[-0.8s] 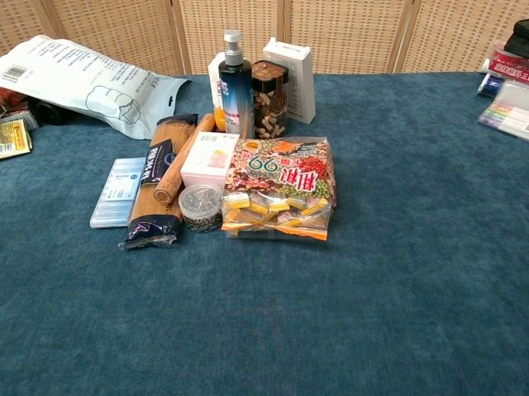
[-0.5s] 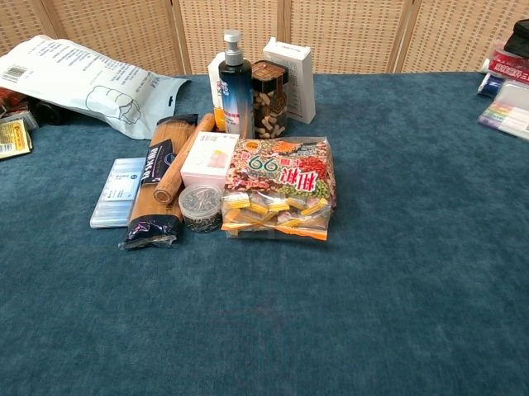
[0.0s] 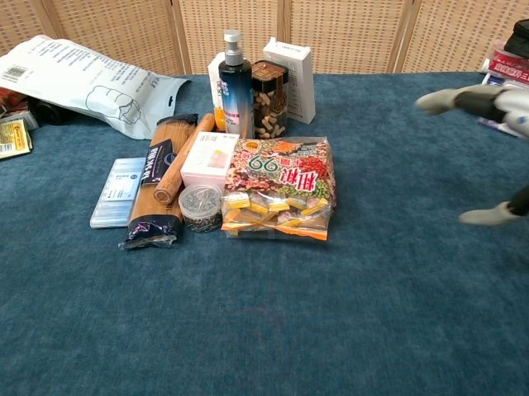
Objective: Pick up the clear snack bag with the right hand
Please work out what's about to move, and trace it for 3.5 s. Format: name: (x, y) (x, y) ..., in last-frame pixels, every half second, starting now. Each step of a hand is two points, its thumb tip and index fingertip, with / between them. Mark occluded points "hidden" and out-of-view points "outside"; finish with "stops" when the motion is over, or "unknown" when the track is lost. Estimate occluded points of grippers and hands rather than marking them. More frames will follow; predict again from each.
clear snack bag with colorful label: (279, 188) (279, 188) (279, 188) (278, 189) (274, 191) (273, 190) (296, 119) (303, 42)
silver five-fingered robot hand: (460, 218)/(417, 103) (336, 228)/(289, 119) (290, 228)/(252, 131) (281, 225)/(253, 147) (274, 220)/(254, 152) (267, 210)/(257, 149) (293, 134)/(285, 67) (298, 52)/(295, 0)

